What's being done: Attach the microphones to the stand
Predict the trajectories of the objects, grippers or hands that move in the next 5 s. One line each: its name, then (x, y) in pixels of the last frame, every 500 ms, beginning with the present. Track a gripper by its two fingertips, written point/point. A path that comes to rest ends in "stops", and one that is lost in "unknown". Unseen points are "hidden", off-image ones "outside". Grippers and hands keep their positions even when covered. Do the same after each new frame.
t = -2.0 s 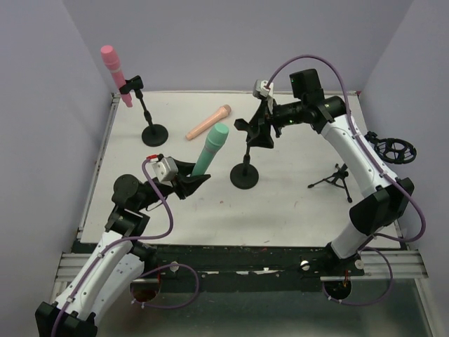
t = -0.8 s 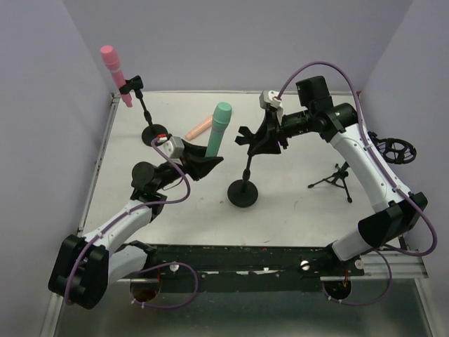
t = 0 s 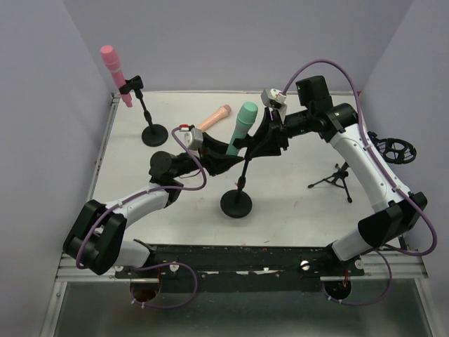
green microphone: (241, 131) (243, 133) (239, 142) (238, 144) (240, 141) (241, 143) (241, 146) (238, 148) stops
robot's left gripper: (241, 148)/(243, 155) (245, 149)/(247, 156) (245, 147)/(248, 161) (246, 148)/(248, 156) (247, 146)/(249, 154) (246, 147)/(248, 155) (246, 147)/(248, 156) (239, 142)/(244, 161) (219, 144)/(230, 168) (184, 164)/(202, 179) (221, 198)/(233, 218)
robot's right gripper: (250, 155)/(248, 145) (251, 154)/(249, 144) (249, 157)/(247, 148) (250, 157)/(249, 148) (251, 157)/(249, 147) (251, 160)/(249, 148) (254, 166)/(250, 145) (265, 171)/(263, 149) (263, 188)/(261, 168) (265, 201)/(266, 181) (265, 198)/(268, 177)

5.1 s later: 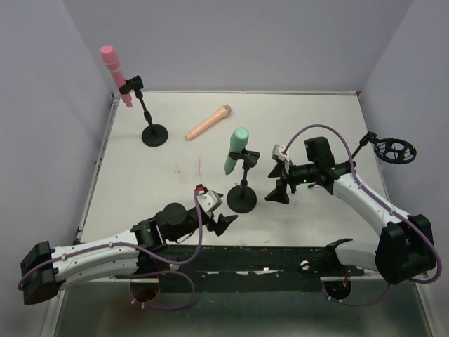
green microphone: (236, 150) (236, 150) (236, 150) (242, 151) (191, 126) (149, 120) (107, 113) (106, 114) stops
black round-base microphone stand: (243, 185) (243, 185) (243, 185) (243, 184) (208, 159) (172, 152) (136, 145) stops
robot's left gripper: (224, 196)/(237, 215) (236, 179)/(251, 195) (242, 169)/(257, 180) (252, 168)/(252, 168) (211, 142)/(211, 142) (136, 129)/(136, 129) (128, 127)/(128, 127) (132, 128)/(134, 128) (120, 128)/(140, 126) (119, 140)/(142, 136) (148, 153)/(169, 154)
robot's right gripper: (265, 197)/(268, 177) (265, 197)/(268, 176) (265, 197)/(268, 176) (265, 197)/(268, 176) (266, 198)/(268, 176) (266, 198)/(268, 177) (265, 199)/(268, 178) (265, 199)/(268, 179) (265, 199)/(268, 179) (267, 199)/(270, 177) (278, 175)/(284, 149)

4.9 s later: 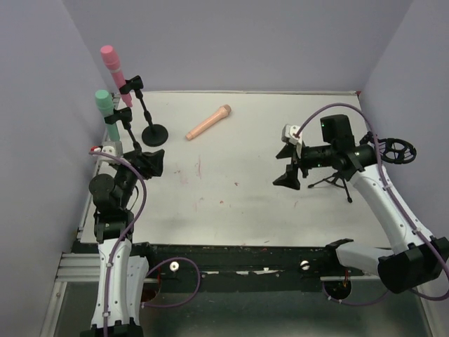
black tripod stand with ring mount: (360, 161) (360, 161) (360, 161) (361, 161) (363, 158) (361, 155) (356, 150) (324, 147) (291, 144) (273, 145) (274, 148)
robot's left gripper: (140, 149)/(162, 149) (158, 158)/(177, 161) (162, 160)/(180, 164) (162, 160)/(180, 163) (162, 160)/(180, 163) (162, 160)/(180, 163) (162, 160)/(180, 163) (164, 160)/(182, 164) (168, 157)/(185, 163) stops
robot's right gripper: (274, 182)/(277, 157) (302, 173)/(316, 152) (316, 184)/(336, 171) (330, 171)/(356, 164) (334, 159)/(361, 155) (331, 159)/(357, 154) (336, 151)/(346, 149) (319, 146)/(322, 145) (265, 151)/(267, 148) (262, 162)/(266, 154) (271, 175)/(281, 156)

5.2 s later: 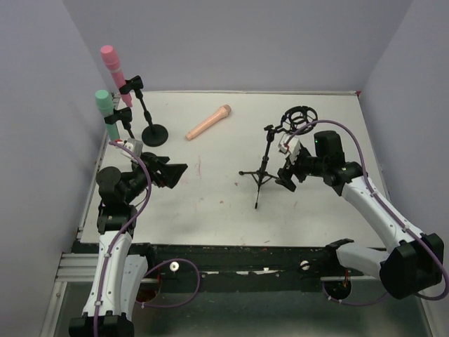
robot's left gripper: (170, 157)/(186, 164) (178, 161)/(194, 170) (181, 163)/(197, 173) (192, 158)/(210, 166) (196, 130)/(216, 137) (193, 123)/(209, 132) (192, 124)/(205, 128) (196, 128)/(207, 127) (197, 119)/(211, 120) (193, 122)/(210, 128) (201, 148)/(213, 159)
robot's right gripper: (276, 180)/(286, 159) (284, 190)/(293, 167) (290, 195)/(301, 172) (308, 188)/(328, 173) (304, 171)/(327, 162) (301, 172)/(323, 163) (301, 173)/(322, 164) (302, 172)/(323, 164) (306, 170)/(329, 163) (320, 130)/(346, 123) (310, 153)/(332, 144)

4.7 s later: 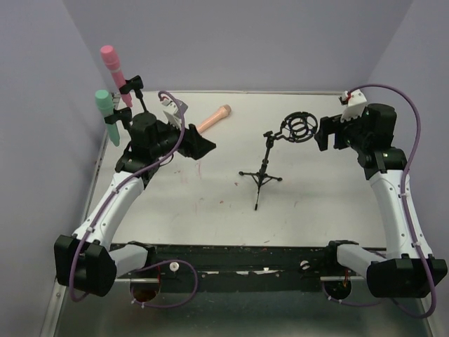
black tripod stand with ring mount: (276, 152) (276, 152) (276, 152) (275, 152) (275, 152) (273, 145) (273, 123) (276, 112) stops
robot's left gripper: (203, 136)/(215, 144) (198, 159)/(211, 170) (196, 166)/(208, 178) (193, 166)/(207, 175) (196, 165)/(210, 173) (195, 165)/(209, 173) (194, 168)/(207, 177) (193, 170)/(207, 179) (192, 163)/(208, 171) (192, 155)/(209, 163) (186, 156)/(204, 165)
robot's right gripper: (316, 136)/(341, 128) (305, 169)/(326, 159) (291, 202)/(296, 179) (272, 178)/(279, 156) (259, 173)/(267, 152) (259, 156)/(261, 151) (259, 127)/(260, 125) (264, 119)/(265, 117) (259, 128)/(272, 114) (269, 140)/(284, 124) (282, 172)/(293, 153)

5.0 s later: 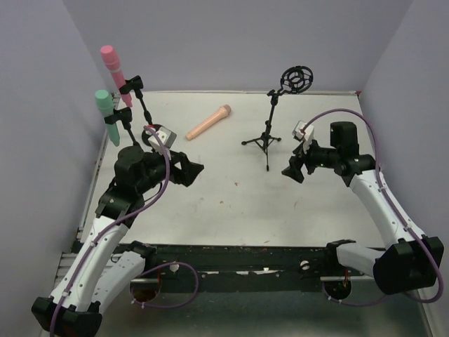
peach microphone: (209, 122) (209, 122) (209, 122) (209, 122) (209, 122) (209, 123) (209, 125) (214, 130) (217, 140) (220, 152) (221, 157)
robot's left gripper: (186, 155)/(204, 165) (184, 158)/(204, 168) (169, 171)/(191, 180) (162, 173)/(184, 182) (159, 172)/(183, 181) stops
robot's right gripper: (282, 172)/(293, 152) (253, 195)/(252, 172) (200, 141)/(216, 132) (203, 124)/(224, 128) (199, 118)/(218, 126) (201, 124)/(212, 129) (197, 128)/(210, 133) (205, 138)/(215, 141) (212, 157)/(220, 157) (223, 174)/(230, 172) (223, 177)/(231, 174)

